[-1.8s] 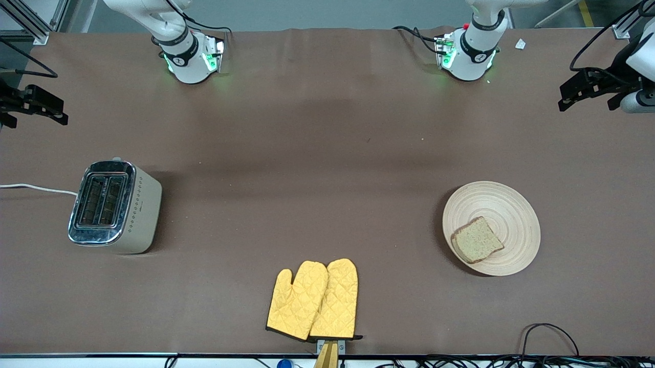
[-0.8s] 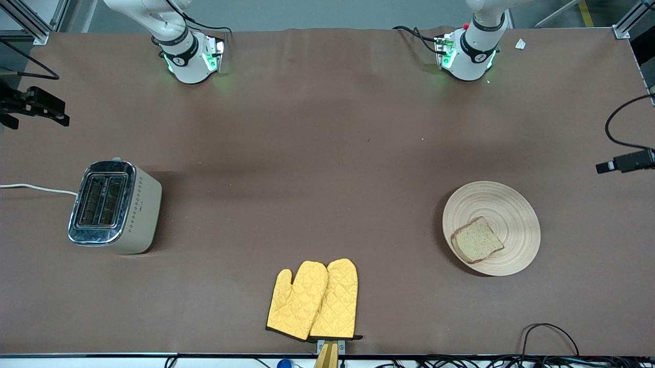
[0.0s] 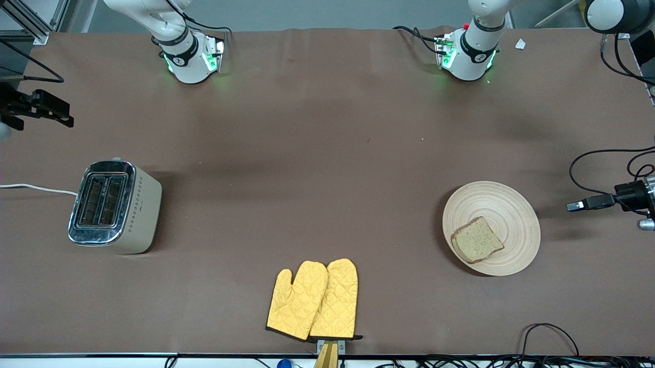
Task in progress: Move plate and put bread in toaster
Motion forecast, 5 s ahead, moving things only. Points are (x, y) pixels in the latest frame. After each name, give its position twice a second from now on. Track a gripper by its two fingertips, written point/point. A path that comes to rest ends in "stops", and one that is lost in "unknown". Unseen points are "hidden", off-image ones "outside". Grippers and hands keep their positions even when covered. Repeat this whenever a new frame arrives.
round wooden plate: (491, 228) (491, 228) (491, 228) (477, 229) (463, 231) (448, 232) (371, 215) (298, 199) (287, 193) stops
slice of bread: (477, 240) (477, 240) (477, 240) (462, 241) (446, 242) (431, 242) (353, 224) (279, 207) (269, 203) stops
robot's left gripper: (569, 208)/(571, 209) (550, 216)/(551, 216) (541, 220)/(542, 220) (529, 221)/(530, 221) (520, 223)/(520, 223) (487, 228)/(487, 229) (405, 214)/(406, 215) (332, 198)/(334, 199) (319, 191)/(320, 192) (327, 207)/(336, 210) (406, 253)/(419, 254)
robot's right gripper: (25, 126)/(71, 123) (27, 122)/(72, 119) (16, 107)/(64, 105) (42, 147)/(86, 142) (81, 148)/(119, 140) (100, 159)/(136, 149) (128, 170)/(161, 164) (173, 206)/(203, 201) (218, 216)/(246, 210) (231, 209)/(256, 204) (236, 209)/(252, 205)

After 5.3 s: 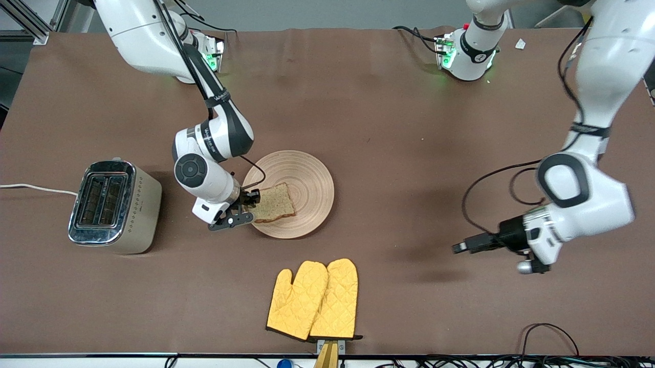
slice of bread: (270, 203) (270, 203) (270, 203) (270, 203) (251, 202) (179, 198) (117, 194) (98, 195) (93, 197) stops
robot's left gripper: (453, 251)/(468, 251) (527, 209)/(551, 209) (564, 165)/(602, 168) (568, 133)/(613, 134) (557, 122)/(603, 123) (555, 122)/(602, 121) (564, 125)/(610, 123) (563, 126)/(608, 124) (557, 125)/(601, 125) (563, 126)/(607, 124) (564, 126)/(608, 124)
robot's right gripper: (240, 208)/(254, 205) (244, 208)/(256, 204) (245, 208)/(255, 205) (248, 208)/(250, 207) (240, 206)/(241, 206) (158, 185)/(159, 185) (84, 184)/(85, 184) (71, 182)/(72, 183) (62, 187)/(63, 187) stops

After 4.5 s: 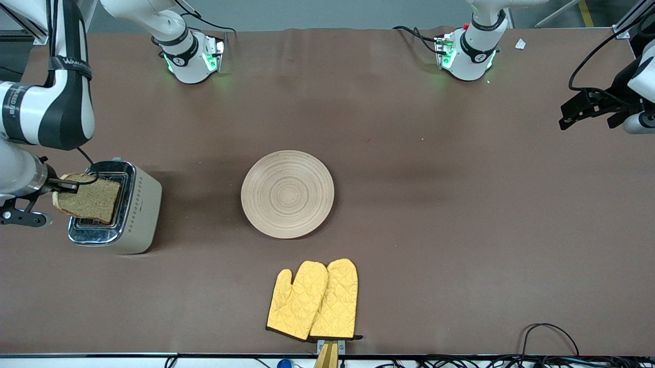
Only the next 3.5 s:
slice of bread: (88, 198) (92, 201) (96, 203) (106, 203) stops
robot's right gripper: (59, 187)/(60, 188) (63, 188)/(64, 188) (79, 199)/(80, 199) (98, 204)/(113, 205) (86, 199)/(123, 204) (43, 173)/(84, 177) (31, 153)/(74, 154) (6, 126)/(52, 126)

